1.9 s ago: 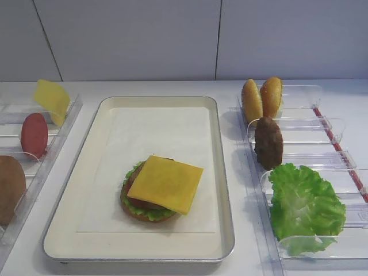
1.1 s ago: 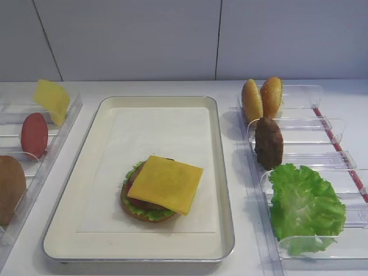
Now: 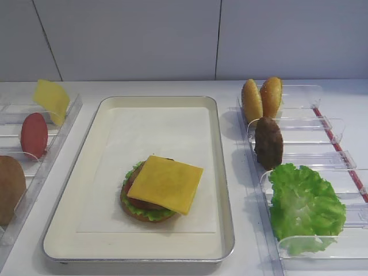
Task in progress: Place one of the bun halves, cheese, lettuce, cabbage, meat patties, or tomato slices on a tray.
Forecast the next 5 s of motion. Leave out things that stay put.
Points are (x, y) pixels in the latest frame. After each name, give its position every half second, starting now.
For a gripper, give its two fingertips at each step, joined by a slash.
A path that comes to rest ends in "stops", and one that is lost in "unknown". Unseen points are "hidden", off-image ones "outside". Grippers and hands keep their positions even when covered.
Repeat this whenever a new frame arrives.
sesame top bun half: (252, 102) (252, 102) (252, 102) (252, 102) (252, 102) (253, 103) (251, 91) (249, 59) (259, 42) (281, 104) (224, 127)
robot's right gripper: outside (334, 9)/(361, 9) (260, 35)/(284, 29) (237, 68)/(258, 64) (237, 86)/(257, 82) (238, 95)/(255, 91) (240, 89)/(252, 87) (236, 47)/(248, 45) (242, 14)/(256, 14) (268, 79)/(284, 80) (201, 99)/(213, 106)

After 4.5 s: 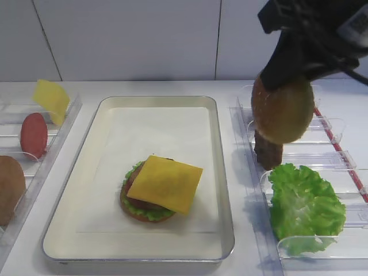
sesame top bun half: (282, 107) (221, 128) (161, 149) (147, 162) (149, 170) (148, 171) (155, 171) (156, 174) stops
robot's right gripper: (266, 81)/(281, 83) (199, 101)/(212, 107) (152, 123)/(161, 133) (149, 138)/(155, 147) (152, 145)/(158, 155) (152, 147)/(159, 157) (163, 130)/(177, 154) (166, 134)/(181, 158) (181, 122)/(196, 143) (195, 116)/(214, 128) (239, 83)/(266, 86)

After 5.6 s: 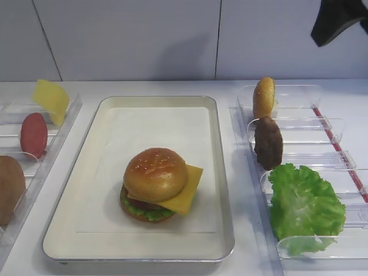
robot's right gripper: (323, 35)/(359, 27) outside outside outside stops

